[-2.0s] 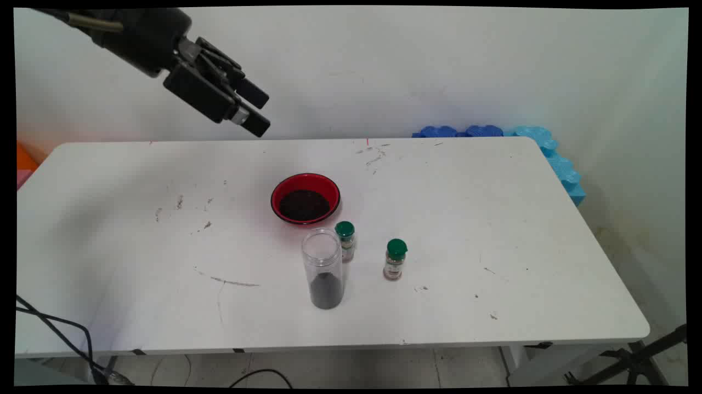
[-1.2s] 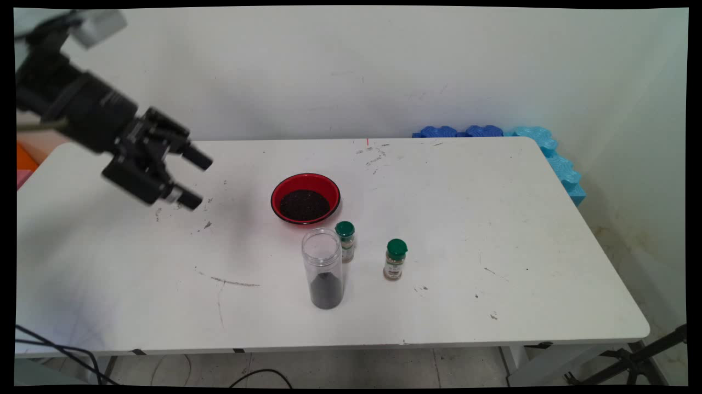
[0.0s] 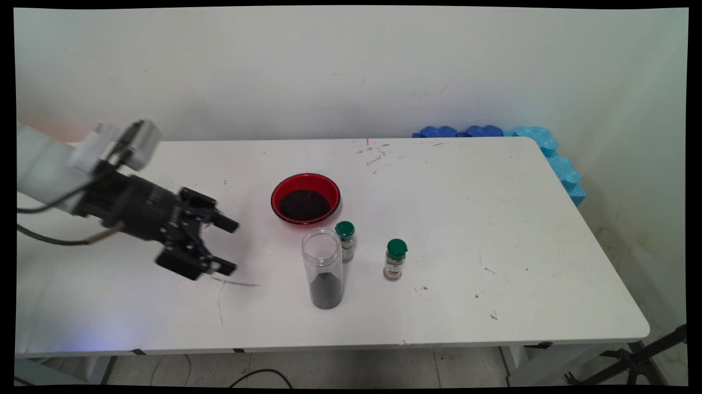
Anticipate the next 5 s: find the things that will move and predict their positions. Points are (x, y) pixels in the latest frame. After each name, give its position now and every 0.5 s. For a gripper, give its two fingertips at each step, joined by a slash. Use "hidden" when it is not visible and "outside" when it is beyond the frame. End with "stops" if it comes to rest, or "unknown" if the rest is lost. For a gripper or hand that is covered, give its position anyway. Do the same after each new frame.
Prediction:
tall clear plastic jar: (324, 268) (324, 268) (324, 268) (324, 268) (324, 268) (325, 267) (317, 258) (294, 236) (272, 214) (264, 187) (269, 181)
black robot gripper: (234, 269)/(237, 228) (278, 276)/(276, 235) (300, 280)/(298, 238) (313, 280)/(311, 239) (322, 279)/(319, 239) (326, 274)/(324, 240) (320, 262)/(318, 231) (296, 237)/(295, 208) (273, 212)/(272, 185) (266, 179)/(265, 158) (272, 168)/(270, 152)

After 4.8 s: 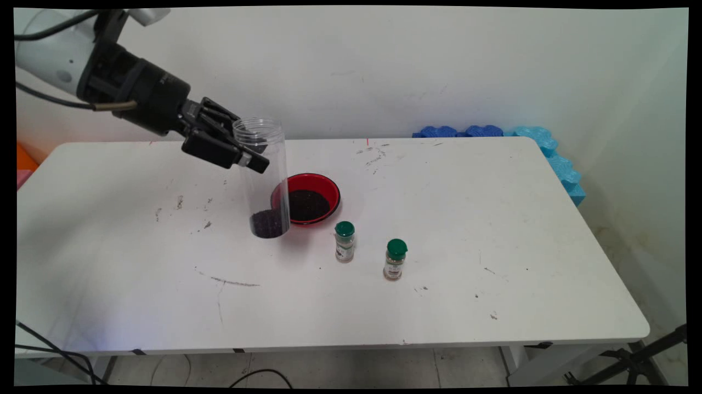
tall clear plastic jar: (263, 177) (277, 188) (286, 192) (295, 195) (302, 196) (308, 190) (315, 178) (325, 162) (334, 148) (342, 145) (349, 141)
black robot gripper: (267, 166)/(265, 148) (281, 170)/(277, 158) (290, 168)/(280, 168) (299, 165)/(284, 177) (302, 160)/(284, 182) (304, 154)/(288, 184) (308, 147)/(294, 182) (314, 138)/(304, 175) (321, 129)/(314, 166) (327, 128)/(321, 164) (332, 127)/(329, 162)

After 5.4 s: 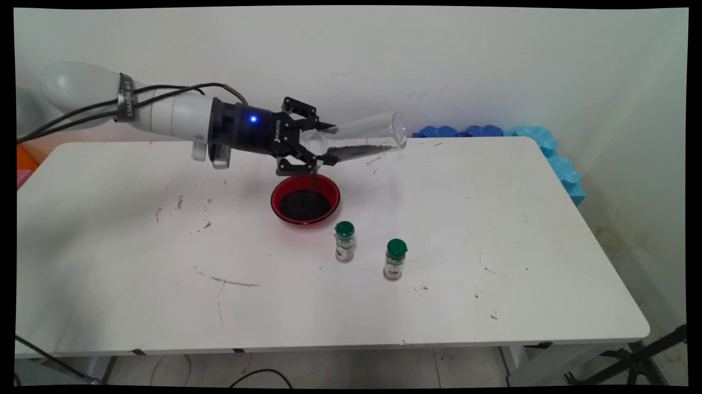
tall clear plastic jar: (355, 138) (353, 128) (351, 118) (351, 107) (348, 102) (343, 99) (337, 97) (333, 99) (331, 103) stops
black robot gripper: (337, 126)/(335, 161) (334, 121)/(335, 153) (332, 116)/(335, 144) (330, 109)/(335, 135) (327, 105)/(333, 132) (322, 105)/(330, 130) (316, 104)/(325, 129) (312, 106)/(321, 131) (310, 109)/(319, 135) (311, 106)/(318, 135) (315, 99)/(318, 133)

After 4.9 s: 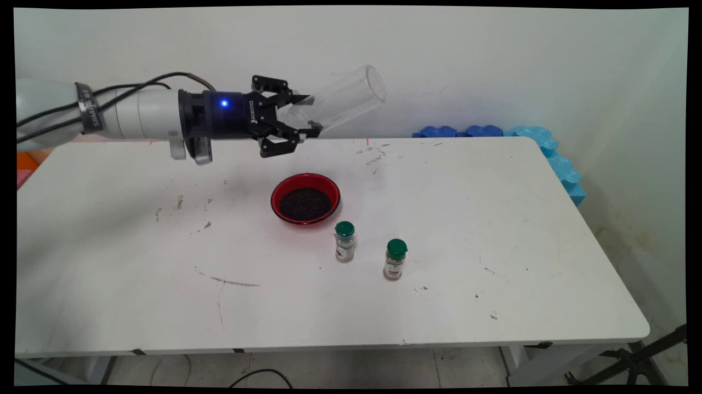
tall clear plastic jar: (333, 103) (335, 115) (338, 128) (337, 135) (333, 134) (320, 125) (305, 111) (299, 105) (288, 145) (282, 197) (287, 229)
black robot gripper: (314, 100)/(318, 132) (320, 97)/(319, 136) (325, 99)/(319, 136) (328, 101)/(319, 131) (328, 101)/(318, 119) (315, 99)/(309, 102) (301, 95)/(302, 80) (293, 102)/(299, 74) (283, 146)/(288, 115) (279, 201)/(284, 169) (286, 234)/(290, 203)

